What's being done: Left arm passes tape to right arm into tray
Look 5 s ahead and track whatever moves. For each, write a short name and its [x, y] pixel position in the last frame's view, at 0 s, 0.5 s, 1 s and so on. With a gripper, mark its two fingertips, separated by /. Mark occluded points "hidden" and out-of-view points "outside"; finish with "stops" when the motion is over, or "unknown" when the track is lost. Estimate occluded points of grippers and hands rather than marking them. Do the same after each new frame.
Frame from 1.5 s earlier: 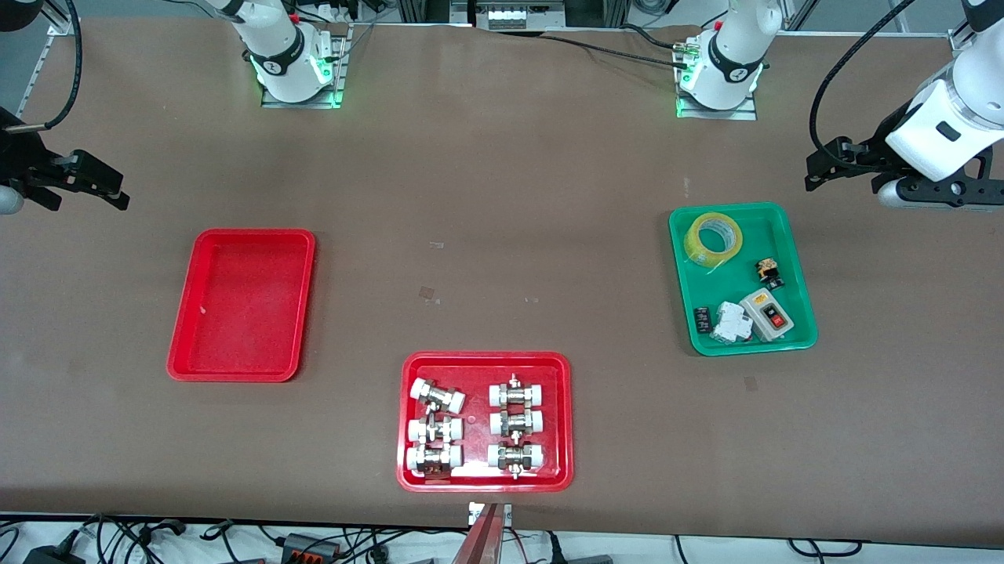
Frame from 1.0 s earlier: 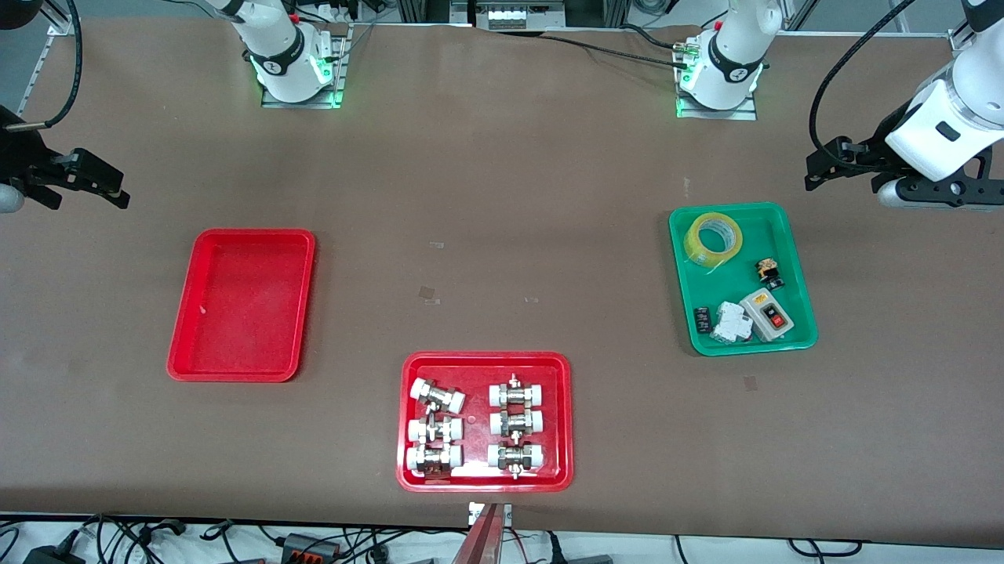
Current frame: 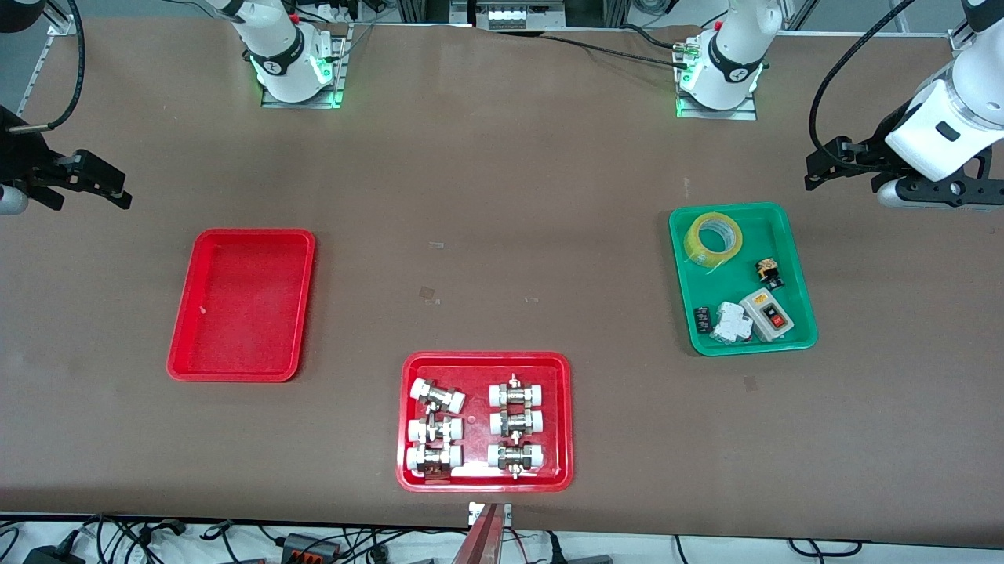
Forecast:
yellow tape roll: [712, 240] [712, 240] [712, 240] [712, 240] [712, 240] [713, 240] [714, 242] [718, 248] [733, 243] [725, 226] [664, 210]
robot's left gripper: [808, 185]/[869, 188] [805, 188]/[866, 190] [769, 228]/[824, 232] [742, 238]/[790, 240] [739, 252]/[781, 251] [729, 247]/[769, 247] [725, 245]/[759, 245] [735, 246]/[744, 247] [753, 244]/[763, 244] [784, 210]/[797, 211] [692, 211]/[703, 213]
robot's right gripper: [63, 204]/[126, 204] [66, 207]/[128, 206] [68, 207]/[130, 206] [75, 209]/[136, 208] [78, 209]/[139, 208] [78, 208]/[139, 207] [79, 206]/[139, 205] [80, 204]/[140, 203] [80, 204]/[140, 203] [95, 207]/[154, 205] [200, 223]/[247, 214]

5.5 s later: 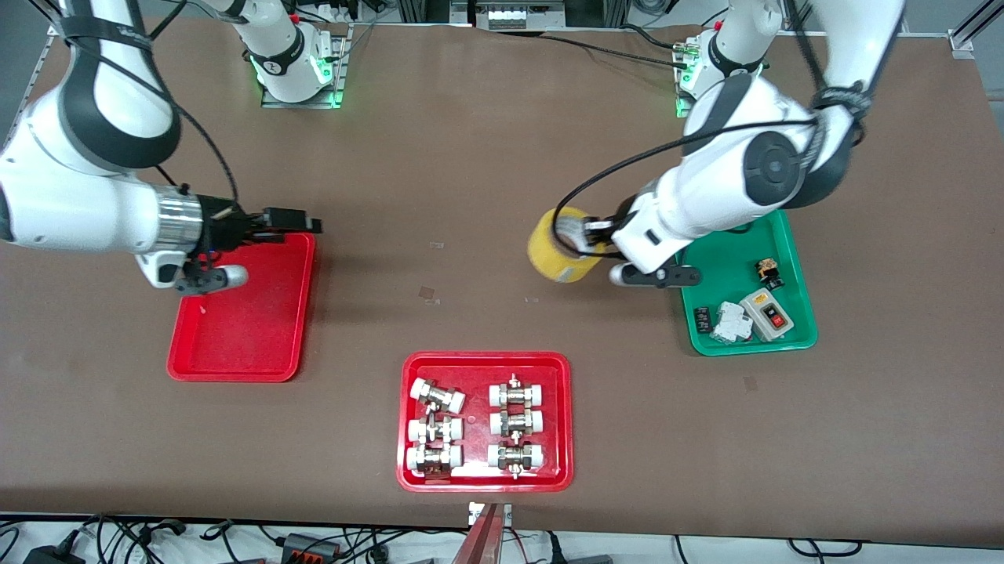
yellow tape roll: [565, 244] [475, 288] [469, 285] [463, 282] stops
robot's left gripper: [586, 242]/[596, 243] [493, 279]/[502, 276] [481, 275]/[490, 273] stops
robot's right gripper: [286, 237]/[321, 227] [363, 244]/[393, 226] [382, 274]/[411, 251] [405, 287]/[428, 262] [410, 296]/[432, 267] [420, 297]/[440, 269] [428, 294]/[447, 266] stops

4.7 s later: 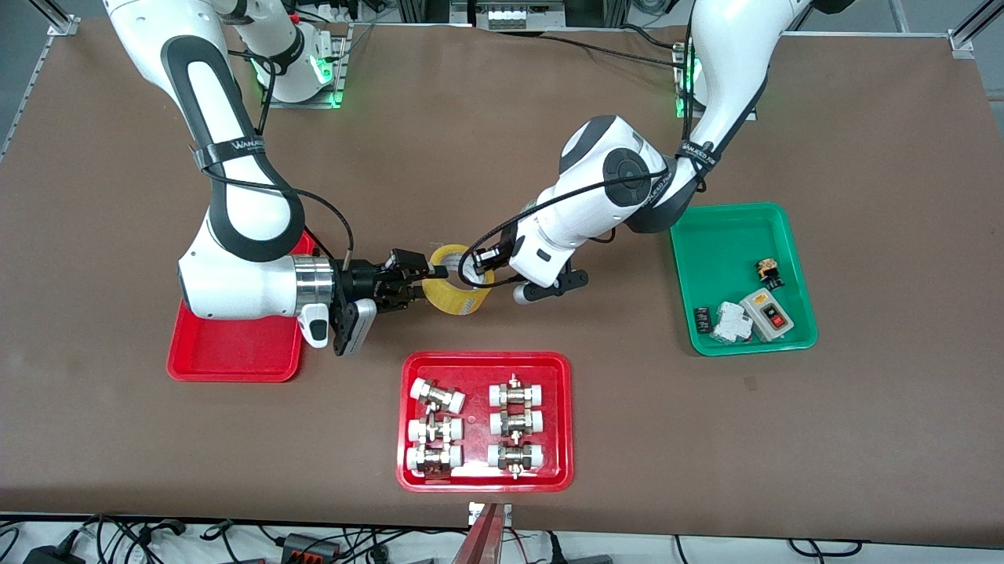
yellow tape roll: [458, 279] [463, 277] [467, 274] [471, 273] [472, 274] [462, 283] [434, 294] [311, 319] [286, 312] [265, 303] [250, 300]
robot's left gripper: [476, 270]/[485, 268] [476, 270]/[485, 268] [478, 268]/[487, 265] [490, 262]/[500, 259] [494, 261]/[505, 259] [510, 271]/[536, 264] [579, 262]/[624, 250] [661, 243]/[710, 238] [716, 233]/[767, 233] [735, 226]/[789, 228] [743, 225]/[796, 227]
robot's right gripper: [435, 290]/[446, 273] [435, 290]/[446, 273] [438, 288]/[448, 271] [449, 282]/[459, 265] [451, 284]/[460, 266] [438, 293]/[448, 276] [415, 303]/[426, 286] [285, 325]/[293, 315] [221, 304]/[227, 299] [227, 299]/[233, 294] [232, 301]/[238, 296]

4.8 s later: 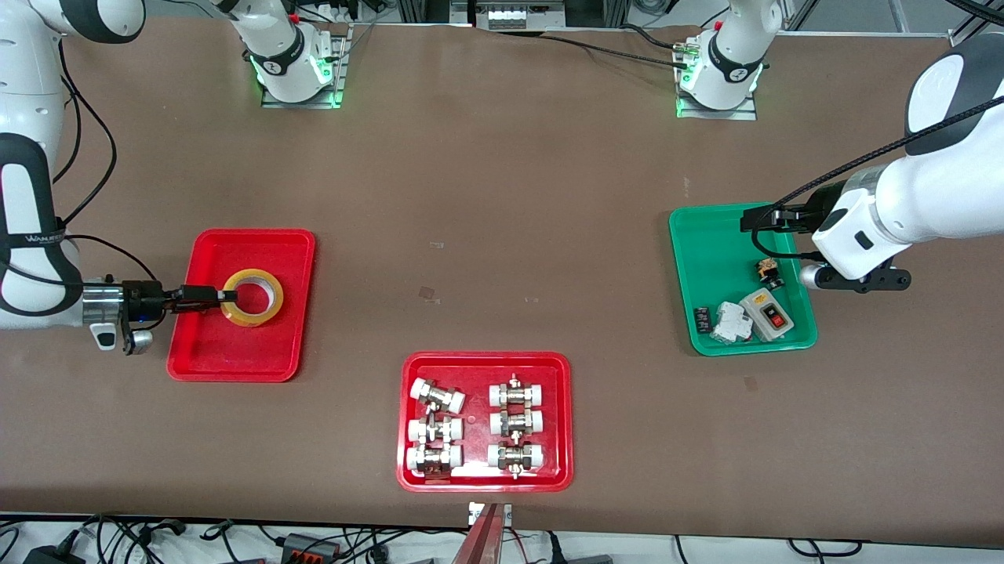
yellow tape roll: [251, 298] [248, 304] [244, 311] stops
robot's left gripper: [743, 225]/[796, 227] [743, 224]/[796, 225] [743, 223]/[796, 225] [743, 223]/[796, 225] [743, 222]/[796, 224] [745, 221]/[798, 224] [748, 220]/[801, 225] [739, 209]/[792, 213] [762, 212]/[815, 216] [801, 224]/[859, 225] [867, 228]/[928, 222]
robot's right gripper: [231, 301]/[237, 296] [232, 303]/[239, 296] [223, 319]/[244, 303] [169, 339]/[203, 313] [129, 294]/[179, 280] [94, 250]/[154, 249] [53, 261]/[118, 262] [33, 250]/[101, 249] [62, 197]/[126, 196] stops

